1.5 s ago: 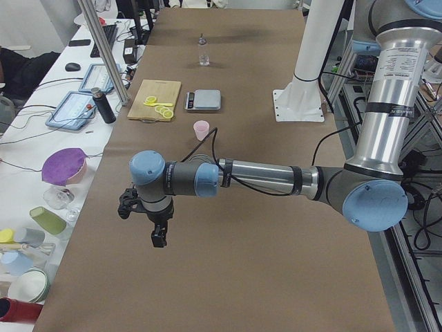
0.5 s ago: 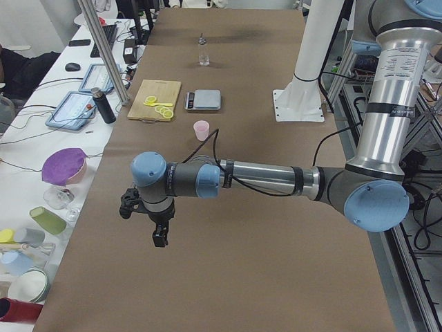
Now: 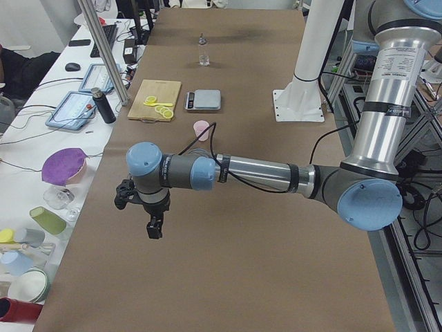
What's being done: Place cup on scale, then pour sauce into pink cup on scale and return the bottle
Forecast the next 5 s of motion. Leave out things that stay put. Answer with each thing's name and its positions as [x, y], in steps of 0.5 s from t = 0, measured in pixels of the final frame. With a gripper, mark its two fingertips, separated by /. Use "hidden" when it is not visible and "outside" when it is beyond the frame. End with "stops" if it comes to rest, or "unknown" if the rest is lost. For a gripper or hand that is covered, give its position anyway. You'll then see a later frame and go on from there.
pink cup: [201, 131] [201, 131] [201, 131] [201, 131] [201, 131] [201, 131] [200, 126] [197, 108] [195, 91] [204, 84] [204, 87]
robot's left gripper: [160, 236]/[167, 211] [161, 182]/[168, 163] [185, 136]/[187, 121] [199, 128]/[198, 114] [199, 134]/[198, 121] [202, 138]/[202, 126] [202, 136]/[202, 131] [196, 123]/[196, 123] [198, 94]/[198, 93] [207, 87]/[207, 87] [208, 92]/[208, 92]
robot's right gripper: [211, 7]/[211, 2] [210, 6]/[211, 2] [210, 6]/[210, 1] [210, 6]/[210, 1] [210, 6]/[210, 1] [210, 6]/[210, 1] [210, 6]/[210, 1] [208, 4]/outside [204, 0]/outside outside [199, 3]/outside

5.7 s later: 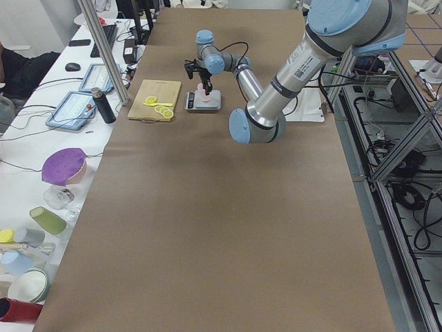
robot's left gripper: [207, 95]/[205, 90] [204, 99]/[199, 87] [199, 106]/[196, 93] [196, 111]/[193, 99] [196, 113]/[192, 101] [196, 115]/[192, 103] stops
robot's right gripper: [203, 5]/[202, 0] [212, 14]/[209, 9] [217, 33]/[214, 26] [214, 45]/[212, 37] [210, 49]/[209, 41] [210, 52]/[210, 44] [211, 56]/[211, 48] [210, 58]/[210, 50] [208, 58]/[208, 50] [205, 59]/[205, 51] [204, 59]/[204, 52]

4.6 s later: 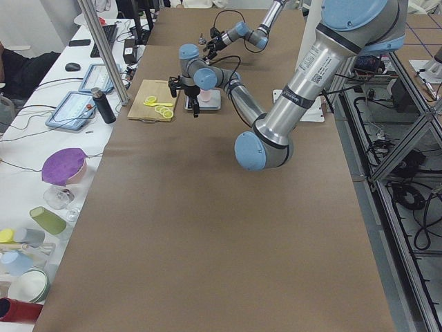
robot's left gripper: [196, 117]/[192, 105] [196, 117]/[192, 105] [194, 117]/[190, 105] [181, 130]/[180, 117] [172, 146]/[173, 132] [171, 151]/[173, 136] [170, 154]/[171, 140] stops
robot's right gripper: [204, 59]/[204, 51] [203, 58]/[203, 52] [200, 54]/[200, 47] [196, 55]/[194, 45] [200, 61]/[198, 50] [200, 62]/[197, 52] [197, 56]/[195, 47] stops

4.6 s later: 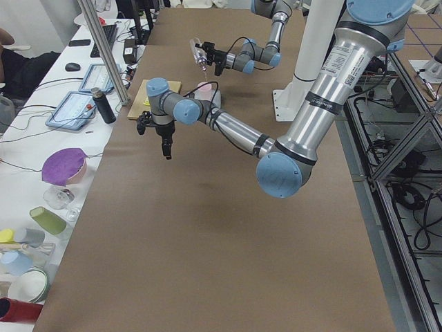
clear glass sauce bottle: [198, 54] [197, 50] [195, 46] [194, 42] [197, 40] [199, 37] [201, 36] [204, 35] [205, 37] [207, 39] [208, 42]
robot's left gripper: [169, 159]/[171, 144] [169, 157]/[171, 142] [168, 154]/[170, 140] [167, 149]/[169, 134] stops
robot's right gripper: [196, 53]/[196, 45] [197, 58]/[196, 47] [195, 61]/[194, 49] [193, 49]/[191, 39] [193, 40]/[192, 33] [198, 42]/[198, 37] [202, 41]/[202, 36] [204, 41]/[204, 36] [205, 43]/[205, 38] [207, 45]/[206, 40] [209, 47]/[208, 40]

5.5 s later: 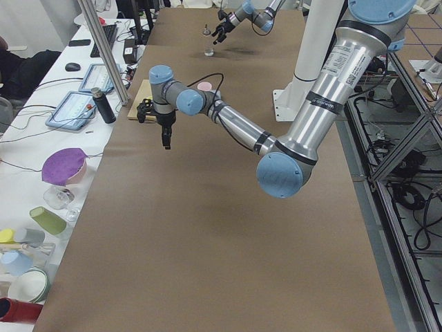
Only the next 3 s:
robot's left gripper: [168, 149]/[170, 134] [168, 150]/[170, 135] [167, 150]/[169, 135] [157, 172]/[161, 156] [136, 202]/[145, 184] [151, 225]/[155, 201] [170, 230]/[173, 205]
robot's right gripper: [215, 43]/[214, 36] [222, 36]/[220, 29] [215, 19]/[213, 13] [207, 6]/outside [211, 1]/outside [215, 4]/outside [216, 4]/outside

